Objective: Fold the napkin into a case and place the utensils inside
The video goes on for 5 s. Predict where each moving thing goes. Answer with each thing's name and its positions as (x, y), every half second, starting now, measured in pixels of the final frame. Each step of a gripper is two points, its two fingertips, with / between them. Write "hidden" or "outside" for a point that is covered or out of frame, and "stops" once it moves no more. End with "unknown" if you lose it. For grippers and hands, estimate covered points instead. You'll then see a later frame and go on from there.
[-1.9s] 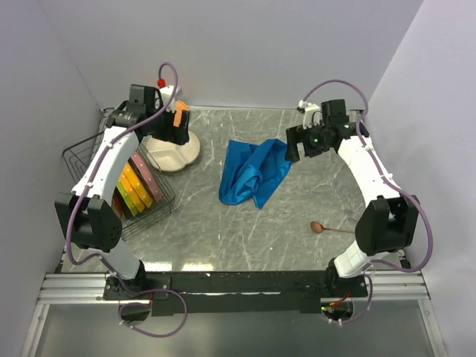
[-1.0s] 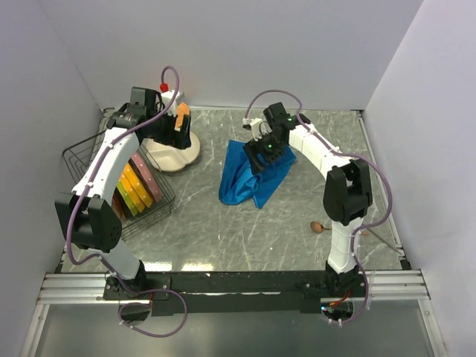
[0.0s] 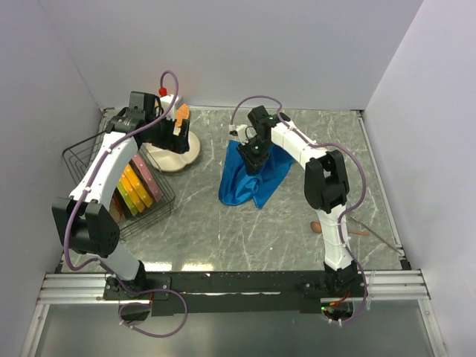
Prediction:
blue cloth napkin: (254, 170) (254, 170) (254, 170) (254, 170) (259, 168) (264, 166) (269, 169) (274, 170) stops
robot's left gripper: (166, 141)/(188, 148) (167, 141)/(189, 149) (170, 144)/(191, 150) (170, 144)/(191, 150) (171, 142)/(191, 149) (184, 128)/(203, 136) (213, 149)/(223, 160) (227, 151)/(225, 166) (234, 155)/(231, 170) (237, 154)/(237, 164) (236, 162)/(236, 162)
robot's right gripper: (248, 174)/(251, 172) (257, 173)/(257, 173) (252, 168)/(257, 164) (249, 175)/(256, 169) (251, 178)/(251, 178) (291, 154)/(291, 154) (309, 170)/(309, 170) (319, 166)/(319, 166) stops

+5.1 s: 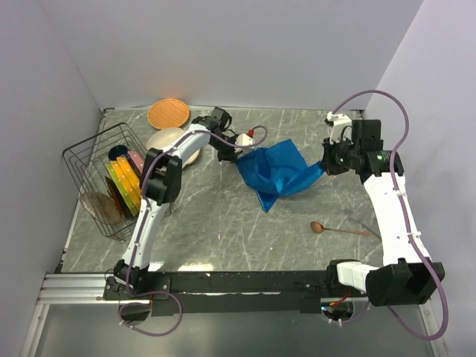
blue cloth napkin: (277, 172) (277, 160) (283, 143) (288, 133) (288, 69) (270, 126) (271, 133) (279, 120) (279, 99) (281, 77) (273, 97)
robot's left gripper: (236, 162)/(236, 162) (221, 121)/(221, 121) (200, 96)/(200, 96) (220, 67)/(220, 67) (213, 27)/(213, 27) (218, 136)/(218, 136) (216, 140)/(216, 140) (208, 110)/(208, 110) (214, 67)/(214, 67) (217, 36)/(217, 36) (215, 98)/(215, 98)
robot's right gripper: (322, 166)/(322, 166) (339, 136)/(339, 136) (374, 98)/(374, 98) (366, 71)/(366, 71) (374, 28)/(374, 28) (331, 138)/(331, 138) (332, 142)/(332, 142) (359, 101)/(359, 101) (367, 61)/(367, 61) (369, 30)/(369, 30) (345, 95)/(345, 95)

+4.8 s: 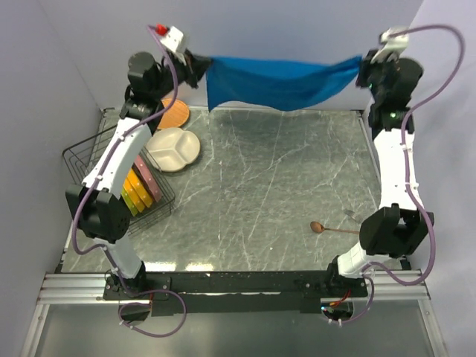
blue cloth napkin: (277, 82) (266, 130) (268, 145) (267, 154) (267, 155) (266, 165) (266, 171) stops
robot's left gripper: (212, 60)/(212, 60) (213, 148)/(213, 148) (212, 175)/(212, 175) (206, 187)/(210, 194) (215, 184)/(218, 188) (214, 203)/(216, 206) (215, 195)/(219, 202) (211, 110)/(221, 119) (213, 145)/(221, 151) (207, 113)/(218, 113) (203, 116)/(214, 115)
robot's right gripper: (360, 61)/(360, 61) (334, 141)/(334, 141) (331, 169)/(331, 169) (323, 187)/(337, 173) (320, 186)/(327, 183) (325, 210)/(331, 206) (323, 197)/(335, 190) (324, 124)/(345, 117) (319, 176)/(332, 174) (315, 119)/(331, 121) (314, 118)/(326, 121)

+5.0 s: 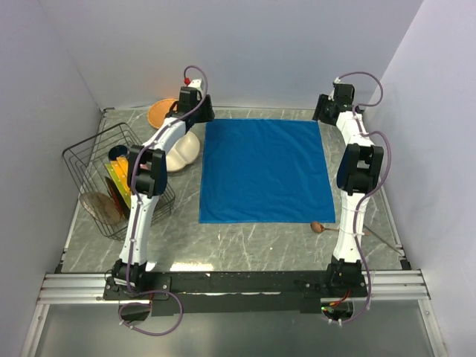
blue cloth napkin: (266, 172) (266, 172) (266, 172) (266, 172) (266, 172) (267, 176) (267, 185) (266, 190) stops
robot's left gripper: (203, 116)/(214, 115) (203, 122)/(213, 119) (205, 123)/(213, 120) (215, 123)/(217, 122) (224, 126)/(224, 126) (234, 138)/(234, 138) (222, 173)/(222, 173) (212, 188)/(212, 188) (213, 195)/(213, 195) (212, 198)/(212, 198) (211, 198)/(211, 202)
robot's right gripper: (314, 118)/(326, 121) (310, 115)/(323, 121) (310, 121)/(324, 130) (313, 120)/(325, 128) (309, 124)/(320, 132) (319, 121)/(330, 128) (322, 150)/(333, 156) (330, 171)/(337, 173) (327, 196)/(334, 198) (327, 202)/(334, 204) (330, 202)/(330, 202)

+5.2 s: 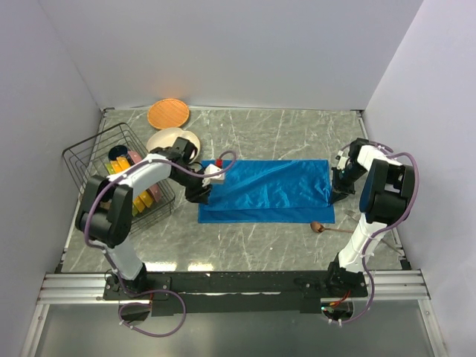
robot's left gripper: (209, 196)/(208, 203) (208, 200)/(207, 209) (206, 205)/(204, 213) (206, 211)/(206, 211) (205, 213)/(205, 213) (204, 217)/(204, 217) (205, 211)/(204, 218) (216, 156)/(221, 168) (220, 155)/(225, 163) (221, 157)/(226, 164) (221, 165)/(224, 169)
robot's right gripper: (330, 203)/(330, 203) (330, 204)/(330, 204) (331, 206)/(331, 206) (332, 208)/(332, 208) (333, 215)/(333, 215) (333, 219)/(333, 219) (330, 212)/(341, 214) (329, 159)/(342, 158) (310, 157)/(319, 152) (306, 166)/(313, 162) (309, 170)/(313, 167)

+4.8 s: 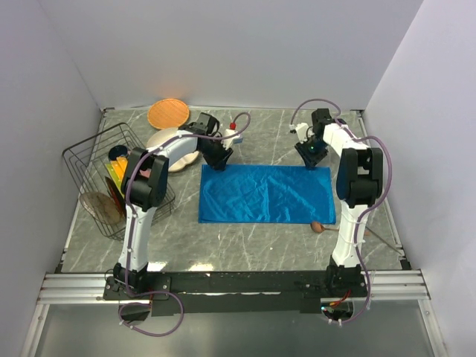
robot's left gripper: (221, 164)/(224, 170) (222, 166)/(223, 167) (223, 160)/(225, 164) (206, 99)/(224, 118) (220, 129)/(232, 150) (241, 138)/(247, 158) (239, 142)/(244, 161) (222, 141)/(228, 160) (210, 134)/(219, 154) (218, 128)/(231, 146) (215, 140)/(227, 158)
robot's right gripper: (308, 169)/(313, 165) (310, 168)/(310, 168) (309, 164)/(315, 159) (315, 114)/(339, 108) (286, 149)/(301, 155) (275, 148)/(285, 159) (275, 153)/(285, 164) (276, 152)/(285, 164) (278, 150)/(288, 161) (267, 136)/(274, 149) (269, 144)/(276, 158)

